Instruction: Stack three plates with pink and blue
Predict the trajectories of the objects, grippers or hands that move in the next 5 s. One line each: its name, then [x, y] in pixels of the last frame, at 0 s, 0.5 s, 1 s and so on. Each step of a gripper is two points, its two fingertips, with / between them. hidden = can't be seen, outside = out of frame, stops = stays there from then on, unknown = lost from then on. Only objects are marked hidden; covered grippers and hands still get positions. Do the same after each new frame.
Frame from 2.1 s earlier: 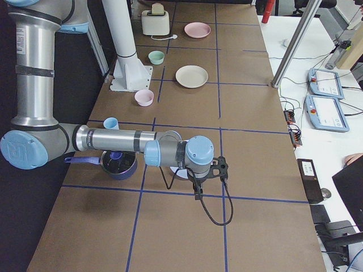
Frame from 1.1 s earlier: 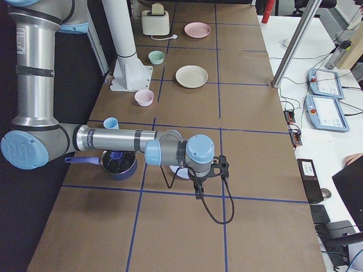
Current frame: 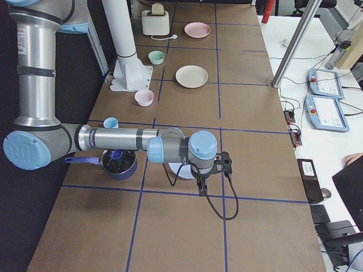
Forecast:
pink plate: [197, 30] [197, 30] [197, 30] [197, 30] [197, 30] [200, 28] [207, 23] [210, 31] [207, 50] [199, 61] [192, 71]
robot's left gripper: outside/[201, 3] [201, 11]/[201, 15] [199, 18]/[200, 22] [198, 22]/[198, 25] [198, 25]/[198, 25] [197, 23]/[197, 23] [203, 15]/[203, 15] [208, 25]/[208, 25] [203, 44]/[203, 44] [193, 57]/[194, 57] [188, 62]/[188, 63]
robot's right gripper: [199, 171]/[202, 191] [203, 168]/[206, 189] [203, 168]/[206, 188] [203, 168]/[206, 188] [203, 168]/[206, 188] [205, 166]/[208, 186] [206, 164]/[210, 185] [203, 165]/[206, 186] stops

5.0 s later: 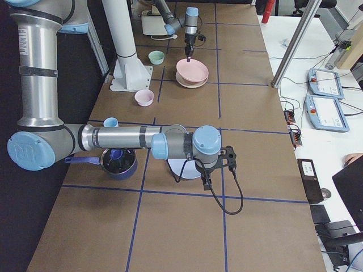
light blue plate: [189, 159] [189, 159] [189, 159] [189, 159] [189, 159] [189, 159] [189, 159] [200, 137] [212, 110] [215, 87] [202, 74]
robot's left gripper: [188, 62]/[188, 62] [187, 61]/[189, 63] [187, 51]/[192, 55] [187, 42]/[190, 46] [187, 39]/[190, 43] [187, 39]/[191, 43] [188, 39]/[191, 43] [191, 35]/[194, 39] [197, 23]/[196, 29] [202, 11]/[201, 17] [204, 8]/[202, 14]
robot's right gripper: [203, 164]/[206, 185] [201, 165]/[204, 185] [196, 167]/[198, 186] [193, 170]/[192, 188] [188, 171]/[188, 188] [188, 173]/[188, 186] [188, 176]/[188, 177] [194, 162]/[194, 163] [211, 126]/[211, 127] [212, 97]/[212, 98] [198, 83]/[198, 84]

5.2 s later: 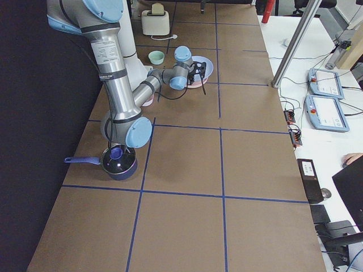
light blue plate: [196, 68] [193, 67] [191, 68] [191, 70] [192, 72] stops
robot's left gripper: [204, 8]/[202, 14] [204, 9]/[202, 14] [203, 9]/[202, 14] [204, 8]/[202, 13] outside/[203, 3] outside stops
robot's right gripper: [191, 80]/[191, 81] [188, 78]/[188, 79] [188, 79]/[188, 81] [193, 75]/[191, 86] [205, 86]/[206, 98] [216, 117]/[221, 131] [213, 155]/[218, 172] [205, 169]/[208, 188] [205, 173]/[207, 193] [204, 175]/[206, 195] [204, 176]/[205, 196]

